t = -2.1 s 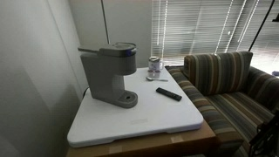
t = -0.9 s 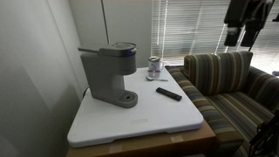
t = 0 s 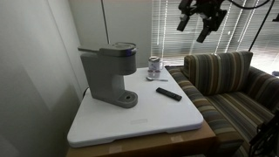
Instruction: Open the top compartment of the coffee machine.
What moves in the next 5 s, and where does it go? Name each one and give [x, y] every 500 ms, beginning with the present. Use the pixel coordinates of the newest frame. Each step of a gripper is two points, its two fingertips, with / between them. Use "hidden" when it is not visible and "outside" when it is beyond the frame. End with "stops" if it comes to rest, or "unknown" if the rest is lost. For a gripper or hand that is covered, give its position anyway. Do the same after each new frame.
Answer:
gripper: [198, 42]/[180, 31] [164, 44]/[146, 31] [151, 55]/[135, 44] [147, 56]/[141, 51] [145, 54]/[144, 54] [143, 53]/[143, 53] [141, 54]/[141, 54] [141, 54]/[141, 54] [140, 53]/[140, 53] [139, 51]/[138, 51] [133, 41]/[133, 41]

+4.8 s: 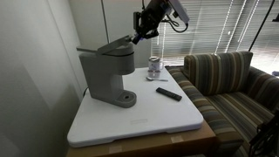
gray coffee machine lid with handle: [117, 47] [116, 44] [116, 45] [117, 46] [117, 47] [117, 47] [116, 47] [114, 45] [112, 44] [111, 42] [110, 40]
gripper: [135, 45]/[135, 45] [132, 40]/[132, 39] [131, 36]/[131, 36] [128, 24]/[128, 24] [130, 24]/[130, 24] [139, 38]/[139, 38] [137, 46]/[137, 46] [131, 44]/[131, 44] [127, 40]/[127, 40] [124, 35]/[124, 35] [121, 27]/[121, 27]

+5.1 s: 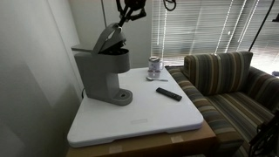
gray coffee machine lid with handle: [110, 39] [109, 38] [108, 37] [107, 36] stops
gripper: [120, 26]/[120, 26] [117, 24]/[117, 24] [113, 21]/[113, 21] [109, 19]/[109, 19] [105, 18]/[105, 18] [104, 17]/[103, 17] [104, 18]/[104, 17] [111, 25]/[111, 25] [121, 41]/[121, 41] [140, 42]/[135, 40] [156, 38]/[138, 27]

